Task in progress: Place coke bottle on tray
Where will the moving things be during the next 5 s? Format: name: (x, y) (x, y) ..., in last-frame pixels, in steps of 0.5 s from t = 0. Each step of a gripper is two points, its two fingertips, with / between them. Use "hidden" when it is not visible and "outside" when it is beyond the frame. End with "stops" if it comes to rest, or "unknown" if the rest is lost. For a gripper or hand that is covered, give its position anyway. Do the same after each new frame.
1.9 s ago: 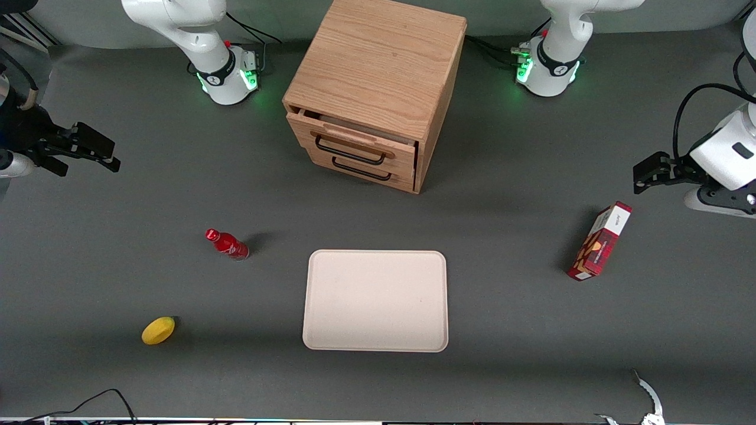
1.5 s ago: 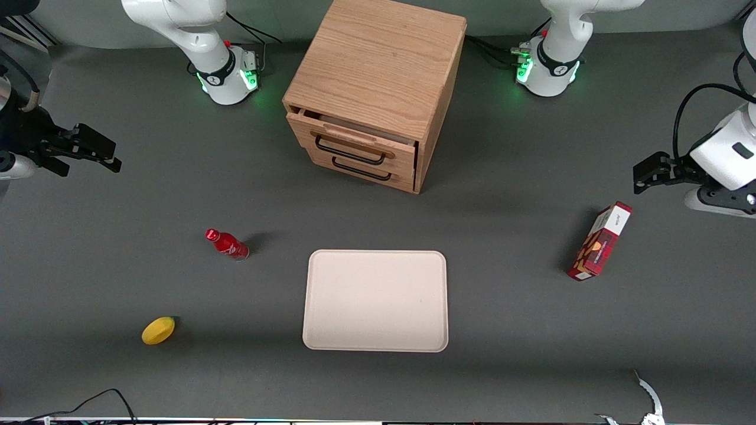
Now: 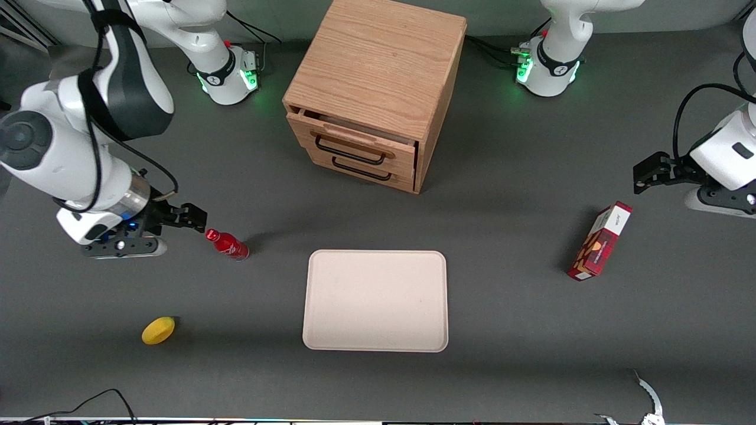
red coke bottle: (229, 246) (229, 246) (229, 246) (229, 246) (229, 246) (229, 246) (229, 246) (229, 246) (229, 246) (205, 234) (175, 223)
gripper: (162, 231)/(202, 229) (178, 230)/(215, 227) (190, 233)/(224, 229) (193, 232)/(226, 226) (195, 231)/(227, 226) (195, 234)/(227, 228) (196, 237)/(227, 231) (207, 239)/(221, 237) (209, 239)/(220, 237) (187, 230)/(199, 228) (142, 213)/(158, 211)

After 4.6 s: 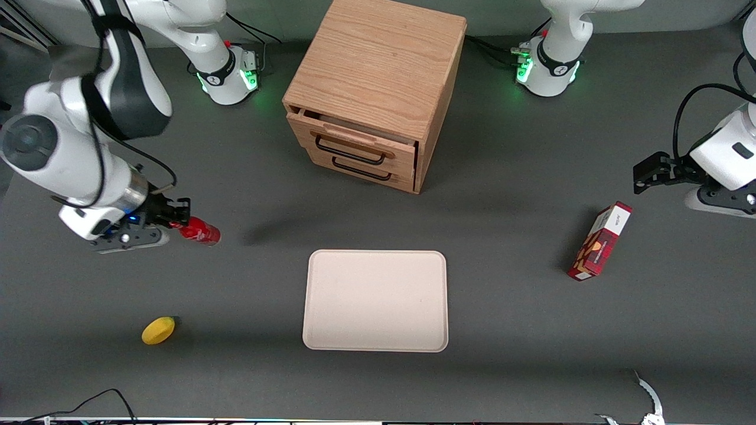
red coke bottle: (197, 230) (175, 223) (229, 232) (299, 248) (306, 281) (314, 308) (322, 311) (325, 311) stops
gripper: (173, 224)/(186, 222) (139, 213)/(155, 211) (206, 220)/(221, 218) (279, 241)/(294, 239) (280, 285)/(294, 284) (295, 300)/(308, 299) (306, 304)/(318, 303) (310, 305)/(322, 304) (299, 306)/(329, 303) (293, 307)/(331, 304) (254, 274)/(296, 272)

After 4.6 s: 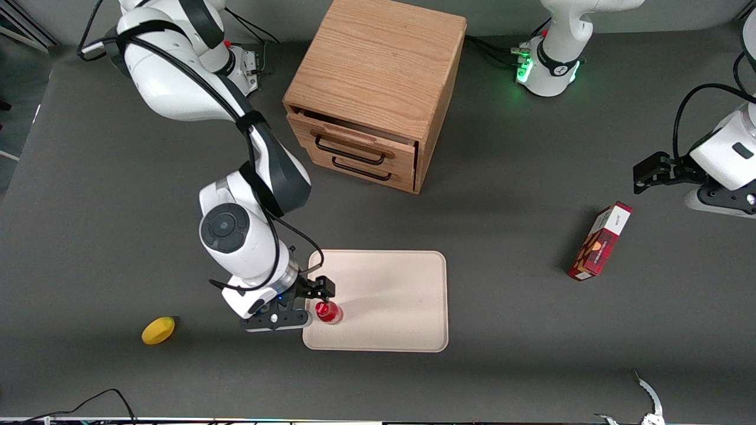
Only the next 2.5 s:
gripper: (289, 303)/(327, 299) (233, 266)/(276, 265) (137, 230)/(181, 233) (63, 213)/(109, 216) (39, 179)/(89, 182) (21, 151)/(76, 150)

